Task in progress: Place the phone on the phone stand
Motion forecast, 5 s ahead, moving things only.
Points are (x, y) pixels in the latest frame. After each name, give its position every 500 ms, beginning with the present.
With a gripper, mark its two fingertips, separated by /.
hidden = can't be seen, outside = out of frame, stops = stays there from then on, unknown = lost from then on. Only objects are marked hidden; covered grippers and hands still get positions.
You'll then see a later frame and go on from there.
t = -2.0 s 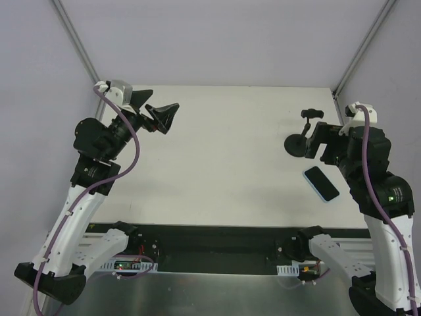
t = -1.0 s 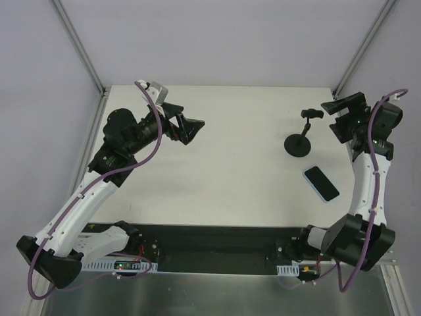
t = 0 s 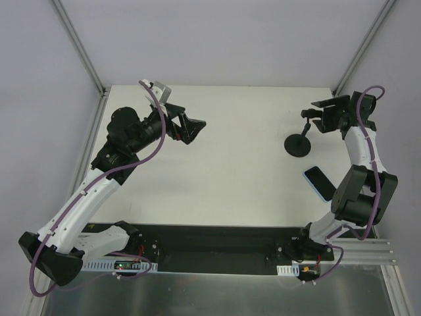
black phone stand: (302, 136) (291, 135) (236, 156) (231, 160) stops
phone in light blue case: (321, 184) (321, 184) (321, 184) (321, 184) hidden (321, 184) (321, 183) (319, 180) (307, 169) stops
robot's left gripper: (186, 108)/(206, 121) (186, 109)/(206, 122) (185, 109)/(205, 122) (187, 110)/(207, 123) (188, 112)/(209, 125) (191, 114)/(210, 128) (192, 115)/(212, 129) stops
robot's right gripper: (314, 104)/(315, 120) (297, 109)/(298, 113) (234, 132)/(237, 136) (230, 135)/(232, 140) (229, 128)/(242, 144) (315, 156)/(328, 176) (328, 182)/(335, 204) (317, 177)/(327, 197) (282, 165)/(296, 179) (303, 148)/(321, 161) (297, 163)/(316, 174)

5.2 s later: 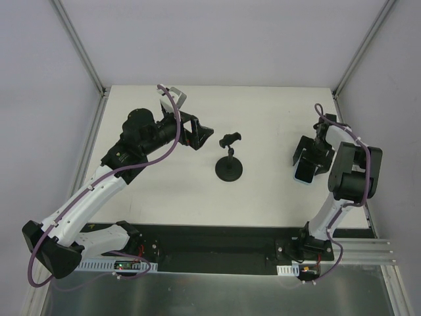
phone in light blue case: (307, 168) (305, 168) (304, 167) (296, 160) (263, 152) (237, 148) (232, 144) (228, 142) (218, 138) (217, 140) (220, 144)
robot's left gripper: (194, 116)/(214, 129) (195, 117)/(215, 130) (195, 117)/(215, 130) (198, 118)/(217, 132) (210, 124)/(224, 138) (222, 135)/(230, 145) (231, 144)/(234, 148) (229, 144)/(230, 145) (211, 133)/(212, 134) (212, 139)/(213, 141) (215, 141)/(216, 142)
robot's right gripper: (295, 165)/(315, 174) (297, 165)/(318, 172) (298, 166)/(313, 171) (292, 159)/(310, 162) (253, 158)/(271, 149) (233, 155)/(249, 141) (226, 156)/(242, 141) (230, 161)/(251, 143) (268, 144)/(293, 139) (242, 144)/(254, 139) (236, 133)/(241, 130)

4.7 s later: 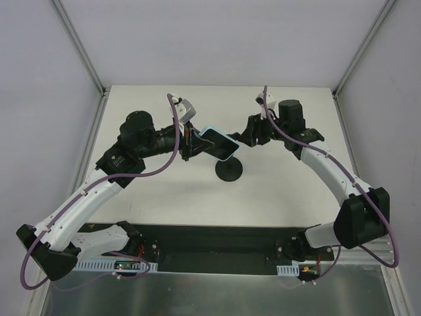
black phone stand: (229, 159) (230, 159) (221, 166) (216, 181) (218, 190) (221, 190) (224, 185) (226, 182) (229, 177) (232, 174) (232, 175)
phone in light blue case: (219, 143) (220, 144) (222, 146) (228, 156) (231, 163) (232, 164) (233, 162) (234, 161) (234, 158) (234, 155) (230, 155)
robot's left gripper: (214, 140)/(215, 142) (215, 142)/(216, 143) (216, 142)/(217, 144) (224, 153)/(224, 155) (228, 159)/(228, 161) (229, 158)/(229, 160) (232, 156)/(232, 157) (231, 156)/(231, 158) (231, 154)/(231, 156) (233, 148)/(235, 150) (229, 150)/(230, 152)
robot's right gripper: (239, 138)/(248, 134) (234, 135)/(239, 132) (236, 137)/(236, 136) (227, 154)/(228, 154) (226, 162)/(226, 161) (229, 161)/(229, 161) (235, 155)/(235, 155) (234, 156)/(234, 155) (243, 152)/(243, 152) (254, 150)/(255, 150) (249, 154)/(249, 154)

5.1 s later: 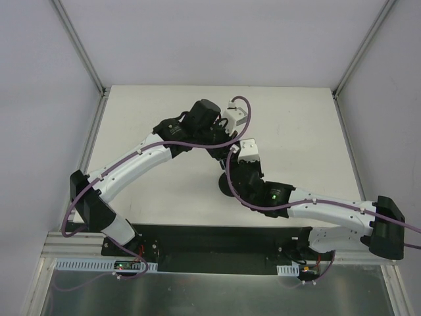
black phone stand: (232, 176) (229, 178) (222, 161) (226, 162) (229, 165) stops
phone in light blue case: (230, 155) (227, 157) (223, 143) (224, 151) (225, 154) (225, 154) (224, 154) (224, 153) (225, 150) (228, 149) (232, 150)
robot's left gripper: (227, 151)/(229, 153) (224, 153)/(226, 155) (219, 137)/(220, 138) (225, 147)/(226, 148) (226, 152)/(227, 153) (225, 149)/(225, 151) (223, 148)/(223, 150) (226, 153)/(227, 155) (223, 150)/(224, 152) (228, 146)/(229, 148) (232, 146)/(232, 148)
robot's right gripper: (247, 155)/(247, 155) (241, 158)/(246, 157) (234, 169)/(252, 157) (239, 159)/(247, 150) (231, 159)/(234, 151) (228, 155)/(230, 150) (226, 153)/(229, 151) (227, 161)/(232, 156) (226, 156)/(227, 154) (231, 154)/(234, 151) (235, 154)/(238, 151)

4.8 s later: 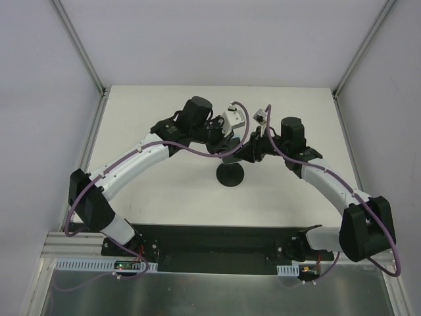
robot's left gripper: (231, 146)/(232, 148) (236, 150)/(236, 152) (235, 152)/(235, 154) (234, 149)/(235, 151) (213, 146)/(222, 156) (221, 153)/(227, 163) (230, 157)/(231, 160) (228, 156)/(229, 157) (200, 134)/(213, 142) (198, 119)/(212, 129) (195, 126)/(210, 136)
robot's right gripper: (233, 154)/(236, 151) (235, 162)/(244, 153) (234, 154)/(240, 143) (234, 153)/(236, 147) (237, 152)/(239, 148) (239, 151)/(241, 148) (239, 152)/(240, 148) (240, 149)/(242, 146) (239, 151)/(242, 148) (238, 155)/(252, 148) (236, 164)/(251, 159)

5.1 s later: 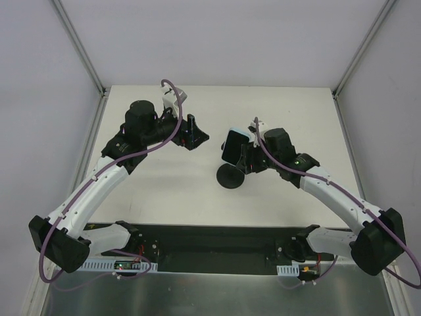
black phone stand: (232, 168) (237, 166) (237, 166) (236, 165) (236, 165) (236, 165) (236, 165) (233, 170) (227, 178) (218, 197) (217, 204)
phone in light blue case: (236, 146) (241, 145) (243, 145) (241, 144) (239, 144) (239, 144) hidden hidden (228, 165) (220, 179) (219, 184)
robot's left gripper: (194, 126)/(209, 136) (194, 127)/(209, 136) (193, 126)/(207, 135) (191, 126)/(206, 134) (190, 125)/(205, 133) (188, 124)/(202, 131) (184, 122)/(199, 127) stops
robot's right gripper: (237, 165)/(248, 162) (247, 161)/(251, 159) (245, 162)/(268, 156) (235, 134)/(261, 135) (231, 137)/(256, 137) (230, 132)/(255, 136) (233, 133)/(254, 137) (228, 140)/(249, 138) (218, 168)/(231, 151) (212, 187)/(216, 165) (212, 193)/(214, 171)

